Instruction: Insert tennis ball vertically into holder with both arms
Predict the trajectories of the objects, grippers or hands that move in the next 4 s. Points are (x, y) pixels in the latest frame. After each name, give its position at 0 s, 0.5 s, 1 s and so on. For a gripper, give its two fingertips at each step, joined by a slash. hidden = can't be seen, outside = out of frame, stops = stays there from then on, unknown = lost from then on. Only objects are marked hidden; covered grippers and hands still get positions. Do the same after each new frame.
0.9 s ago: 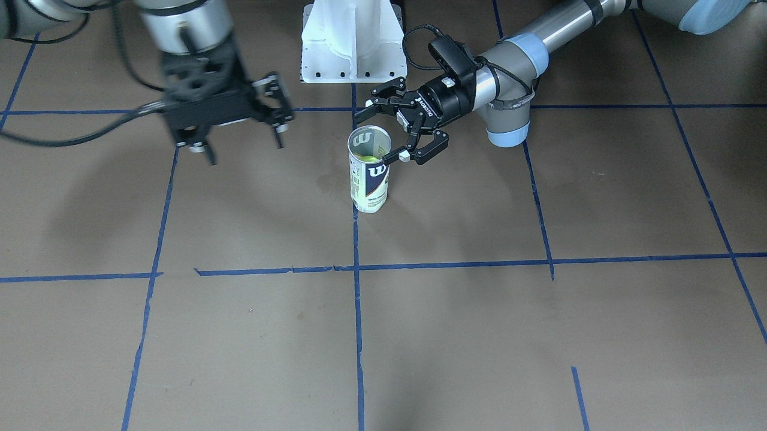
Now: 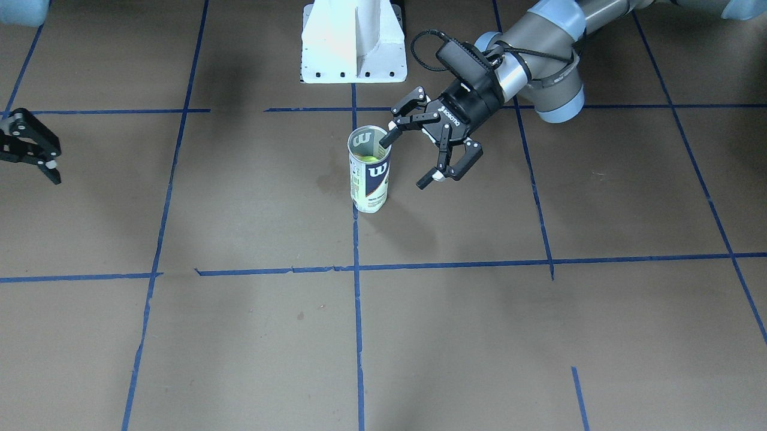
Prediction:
robot's left gripper: (418, 188)/(384, 150) (499, 221)/(456, 182) (618, 247)/(571, 205) outside outside outside outside stops
robot's right gripper: (48, 181)/outside outside outside outside outside outside stops

